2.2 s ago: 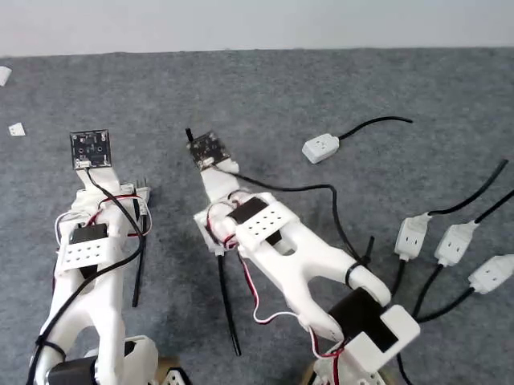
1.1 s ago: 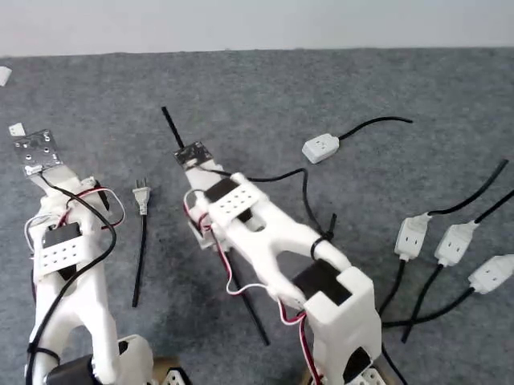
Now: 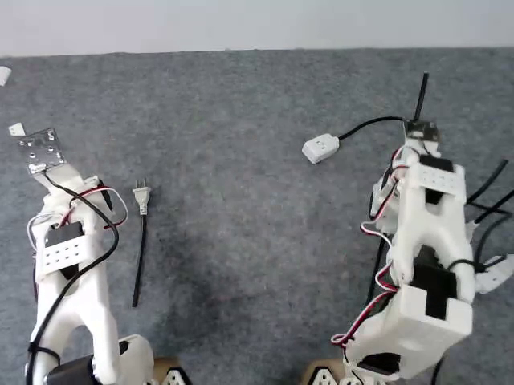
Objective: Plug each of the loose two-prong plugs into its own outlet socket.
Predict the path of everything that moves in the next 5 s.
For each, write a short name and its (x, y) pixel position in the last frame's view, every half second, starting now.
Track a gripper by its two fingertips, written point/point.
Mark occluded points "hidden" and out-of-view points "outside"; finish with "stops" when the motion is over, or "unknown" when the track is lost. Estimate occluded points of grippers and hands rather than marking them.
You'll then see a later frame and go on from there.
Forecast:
white outlet socket with long black cord: (382, 241) (372, 237) (357, 236) (353, 245) (353, 245) (353, 245) (353, 245) (355, 245) (353, 247) (353, 271) (343, 285)
white two-prong plug with curved black cord: (406, 148) (373, 152) (345, 153) (339, 160) (331, 167) (329, 169) (324, 172) (313, 184) (301, 195) (305, 221) (296, 244)
white outlet socket with curved black cord: (341, 139) (341, 139) (341, 139) (341, 139) (341, 139) (341, 137) (312, 139) (284, 160) (268, 173) stops
left gripper: (84, 217)/(96, 212) (84, 217)/(96, 212) (84, 217)/(96, 212) (84, 217)/(96, 212) (84, 217)/(96, 212) (88, 217)/(100, 212) (88, 217)/(100, 212) (88, 217)/(100, 212) (89, 216)/(101, 212) (90, 216)/(102, 212) (101, 213)/(114, 211)
right gripper: (384, 196)/(398, 200) (373, 181)/(403, 192) (324, 148)/(346, 163) (316, 140)/(337, 156) (316, 138)/(332, 156) (317, 139)/(330, 155) (297, 148)/(316, 155) (272, 174)/(294, 174) (255, 190)/(279, 188) (257, 201)/(285, 195) (254, 209)/(283, 202)

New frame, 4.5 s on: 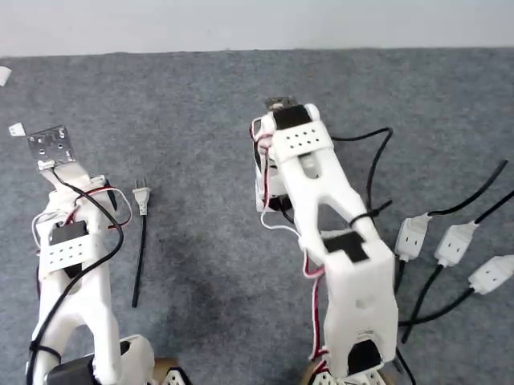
white outlet socket with long black cord: (353, 271) (343, 285) (347, 284) (347, 284) (347, 284) (347, 284) hidden hidden hidden (347, 284) (347, 284)
white two-prong plug with curved black cord: (305, 221) (296, 244) (336, 230) (310, 228) (305, 227) stops
white outlet socket with curved black cord: (268, 173) (268, 173) (268, 173) (268, 173) (268, 173) (269, 177) (264, 177) (258, 177) (246, 175) (232, 173) (229, 184)
left gripper: (90, 216)/(102, 212) (101, 213)/(114, 211) stops
right gripper: (257, 201)/(285, 195) (254, 209)/(283, 202) (323, 198)/(352, 201) (320, 177)/(347, 186) (282, 184)/(309, 189) (260, 182)/(283, 188) (250, 180)/(270, 190) (242, 180)/(258, 194) (234, 185)/(252, 193) (227, 191)/(248, 191) (228, 205)/(249, 200)

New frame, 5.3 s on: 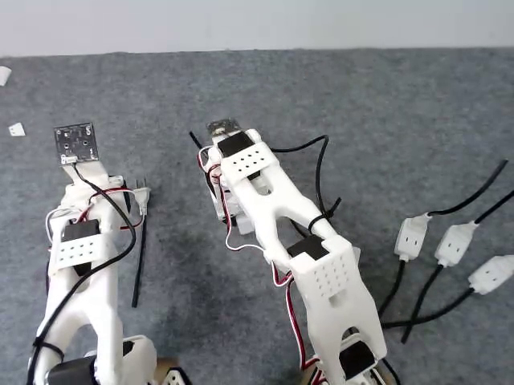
white outlet socket with curved black cord: (229, 193) (232, 200) (232, 201) (223, 206) stops
white two-prong plug with straight black cord: (141, 231) (141, 231) (141, 231) (141, 231) (141, 231) (141, 231) (142, 232) (145, 236) (148, 240) (181, 240) (259, 233)
left gripper: (101, 213)/(114, 211) (101, 213)/(114, 211) (101, 213)/(114, 211) (101, 213)/(114, 211) (80, 217)/(92, 211) (43, 229)/(54, 222) (10, 248)/(20, 240) (6, 258)/(15, 250) (2, 267)/(11, 259) (0, 272)/(8, 264) (1, 271)/(9, 263)
right gripper: (230, 215)/(251, 207) (236, 220)/(257, 210) (246, 213)/(268, 205) (228, 221)/(250, 212) (197, 232)/(219, 221) (165, 242)/(185, 229) (146, 251)/(163, 239) (149, 258)/(164, 248) (152, 265)/(164, 258) (183, 263)/(194, 257) (255, 247)/(268, 240)

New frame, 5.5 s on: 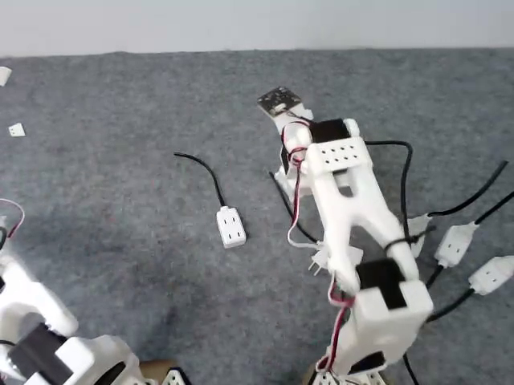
white two-prong plug with straight black cord: (337, 226) (308, 221) (308, 221) (308, 221) (308, 221) (308, 221) (308, 221) (308, 215) (269, 204) (214, 213) (208, 222)
left gripper: (2, 270)/(10, 262) (3, 269)/(11, 261) (4, 267)/(12, 259) (4, 267)/(12, 259) (4, 267)/(12, 259) (4, 267)/(12, 259) (5, 266)/(13, 258) (37, 247)/(47, 241) (97, 222)/(110, 222) (120, 234)/(131, 240) (130, 247)/(138, 257)
right gripper: (328, 231)/(341, 222) (325, 199)/(350, 194) (306, 237)/(329, 234) (298, 251)/(320, 249) (298, 255)/(315, 253) (298, 254)/(314, 253) (299, 253)/(314, 252) (300, 248)/(315, 247) (272, 244)/(287, 239) (235, 256)/(248, 247) (228, 259)/(241, 249)

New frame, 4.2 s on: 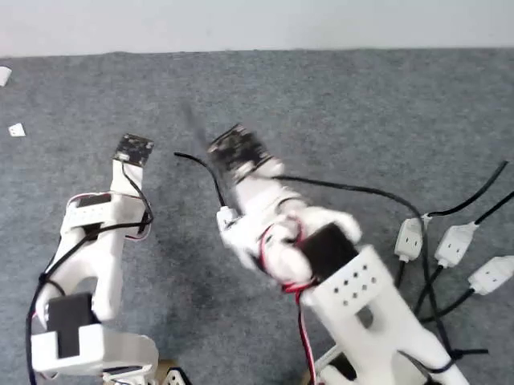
white outlet socket with curved black cord: (221, 207) (221, 207) (221, 207) (221, 207) (221, 207) (221, 207) (221, 207) (221, 207) (221, 207) (221, 207) (227, 217)
white two-prong plug with straight black cord: (229, 201) (203, 221) (217, 218) (226, 198) (227, 189) (228, 184) (226, 182) (225, 181) (224, 179) (225, 180) (233, 193)
left gripper: (112, 221)/(125, 225) (126, 242)/(135, 251) (132, 248)/(140, 257) (133, 243)/(144, 250) stops
right gripper: (243, 246)/(257, 238) (229, 263)/(242, 253) (230, 251)/(243, 242) (229, 233)/(243, 226) (229, 227)/(243, 220) (229, 223)/(243, 217) (228, 222)/(242, 216) (227, 221)/(241, 215) (225, 219)/(240, 214) (225, 221)/(239, 215) (229, 231)/(243, 226)

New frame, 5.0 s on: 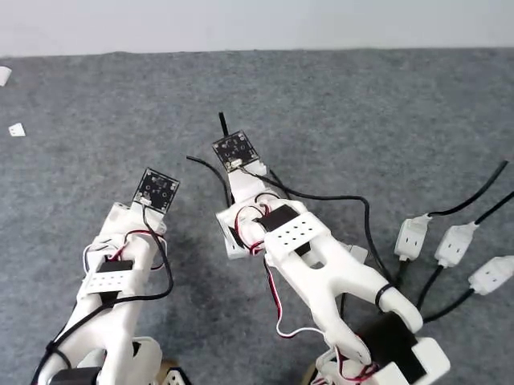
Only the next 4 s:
white outlet socket with curved black cord: (227, 217) (226, 221) (221, 227) (246, 206) (343, 200) (435, 201) (438, 218) (443, 225) (447, 226)
white two-prong plug with straight black cord: (233, 193) (230, 205) (210, 216) (253, 179) (358, 192) (456, 212) (464, 216) stops
white socket and plug pair with black cords: (421, 239) (421, 239) (421, 239) (421, 239) (425, 243) (430, 248) (434, 255) stops
white socket and plug pair with black cords: (453, 249) (453, 249) (453, 249) (453, 249) (455, 251) (460, 254) (470, 262) (475, 265) (475, 265)
white socket and plug pair with black cords: (482, 282) (482, 282) (482, 282) (482, 282) (484, 282) (487, 285) (494, 296) (496, 301) (496, 301)
left gripper: (131, 241)/(142, 247) (131, 241)/(142, 247) (131, 241)/(142, 247) (131, 235)/(142, 240) (123, 226)/(135, 229) (114, 220)/(127, 221) (111, 229)/(124, 229) (112, 248)/(125, 248) (116, 274)/(129, 274)
right gripper: (229, 231)/(243, 226) (227, 239)/(242, 233) (222, 251)/(236, 243) (249, 226)/(264, 220) (337, 225)/(352, 226) (420, 231)/(436, 240) (418, 237)/(441, 250) (403, 252)/(425, 262) (380, 273)/(394, 275)

